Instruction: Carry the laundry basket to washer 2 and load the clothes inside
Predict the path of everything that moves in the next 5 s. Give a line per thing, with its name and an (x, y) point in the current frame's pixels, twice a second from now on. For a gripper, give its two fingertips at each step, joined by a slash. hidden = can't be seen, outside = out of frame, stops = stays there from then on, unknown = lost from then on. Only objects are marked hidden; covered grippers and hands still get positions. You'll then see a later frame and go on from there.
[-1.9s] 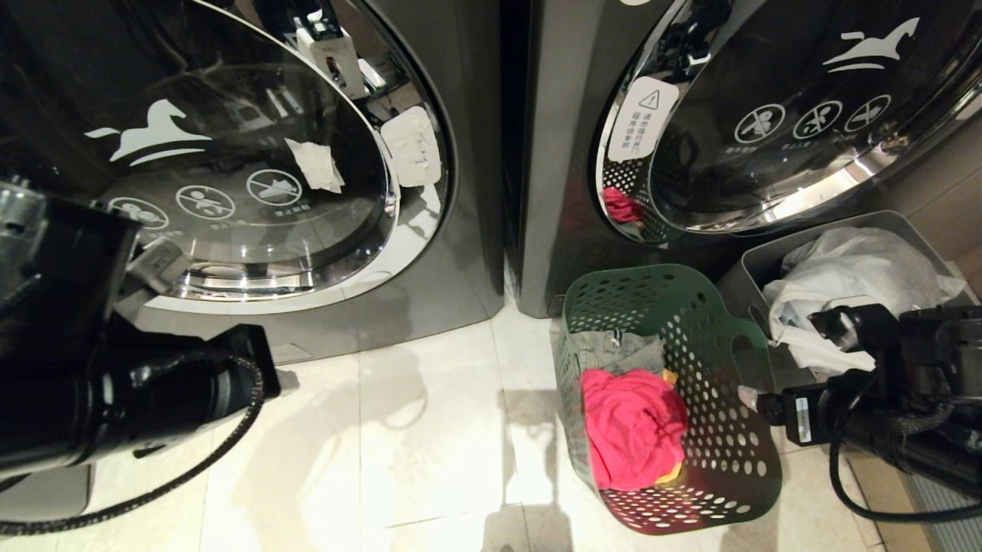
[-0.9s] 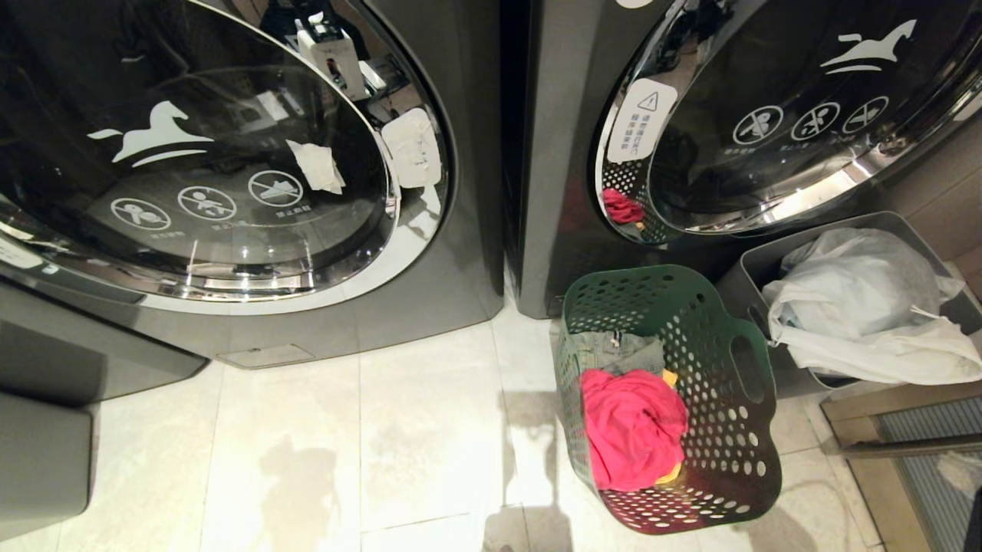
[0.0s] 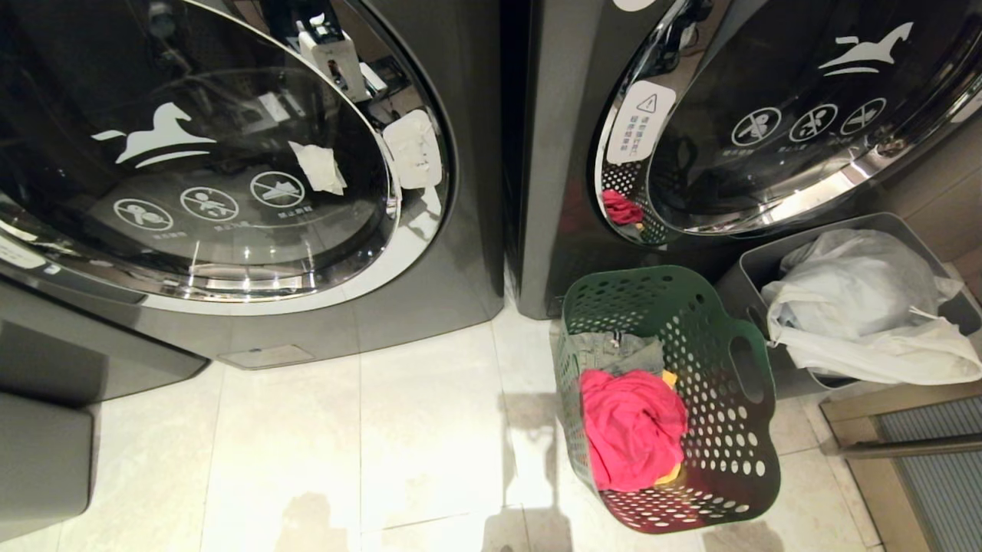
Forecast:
round chrome and glass washer door: (196, 120) (196, 120) (213, 152) (238, 185) (266, 216) (287, 241) (298, 257) (321, 268) (391, 260) (457, 251) (457, 251)

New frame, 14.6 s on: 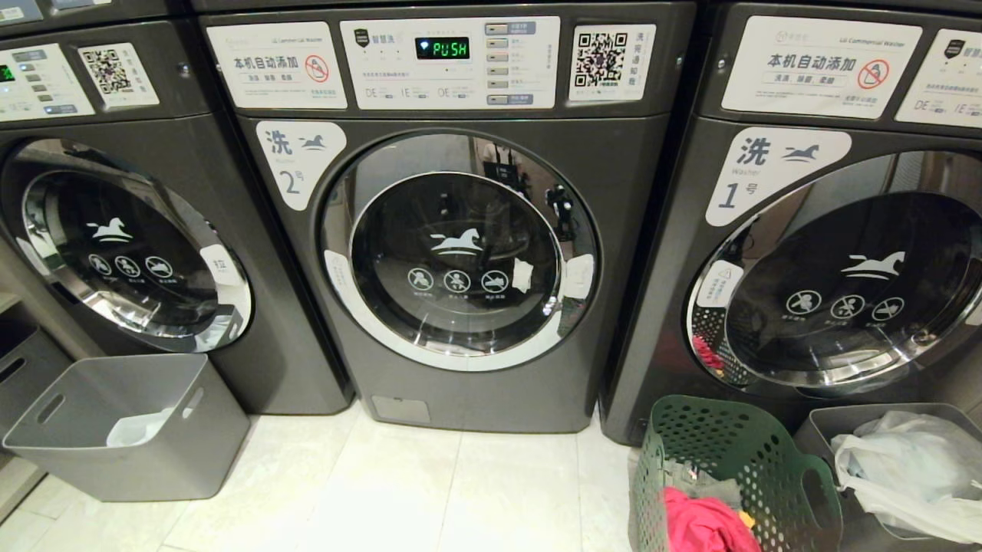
round chrome and glass washer door: (457, 251) (457, 251) (457, 251) (425, 252) (388, 253) (340, 253) (302, 253) (229, 279) (157, 304) (98, 325) (98, 325)

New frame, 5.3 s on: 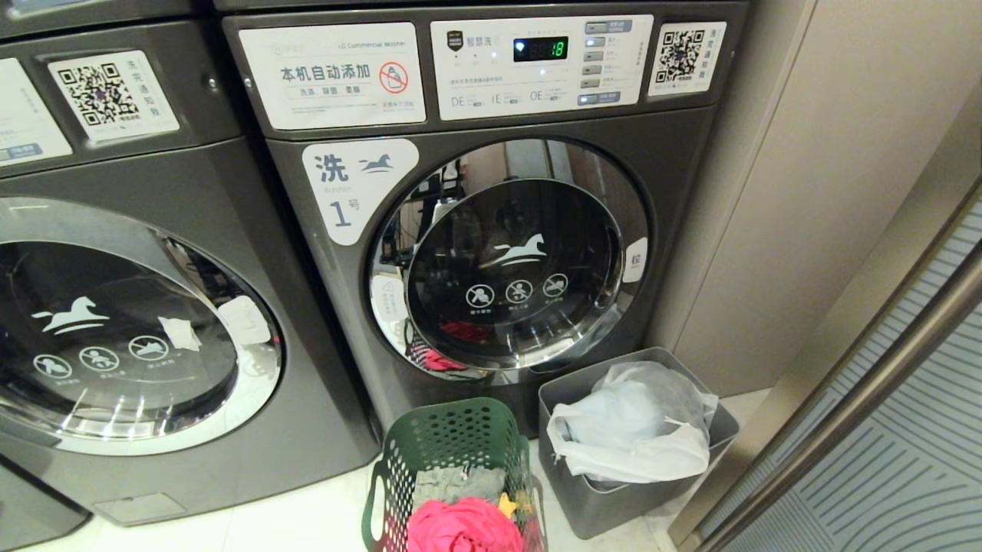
robot's left gripper: outside (96, 422)/(100, 420) (121, 454)/(176, 426) (145, 422)/(201, 389) (165, 396)/(201, 385) (192, 367)/(224, 378) (223, 339)/(254, 358) (217, 333)/(252, 348) (227, 329)/(261, 342) (241, 325)/(273, 337) (251, 323)/(278, 336)

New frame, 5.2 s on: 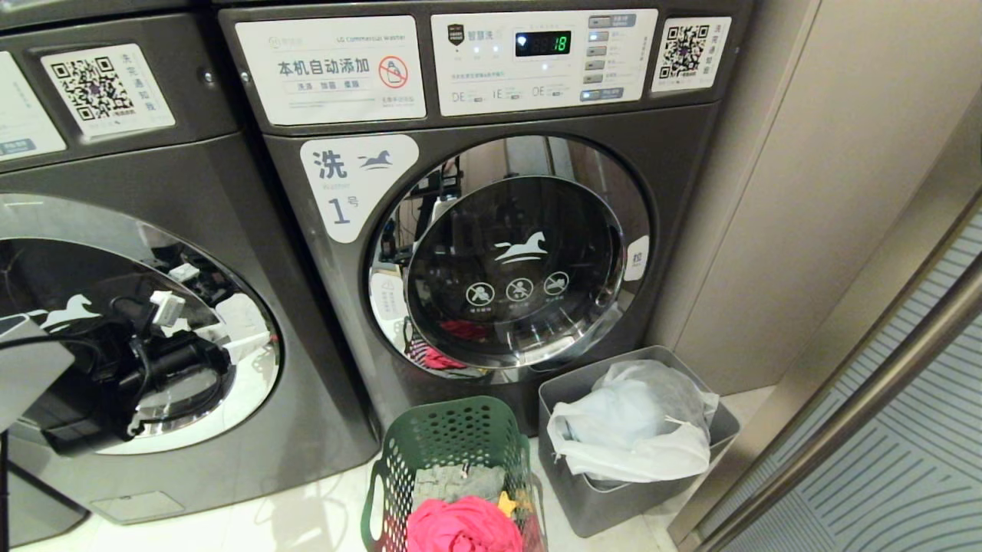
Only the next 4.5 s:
round chrome and glass washer door: (98, 325) (97, 326) (95, 327) (92, 329) (80, 341) (56, 383) (26, 455) (17, 477) (11, 494) (8, 500)
robot's left gripper: (254, 324)/(279, 338) (264, 328)/(282, 346) (274, 335)/(284, 357) (249, 338)/(260, 359) (119, 348)/(141, 363) outside outside outside outside (96, 317)/(99, 317)

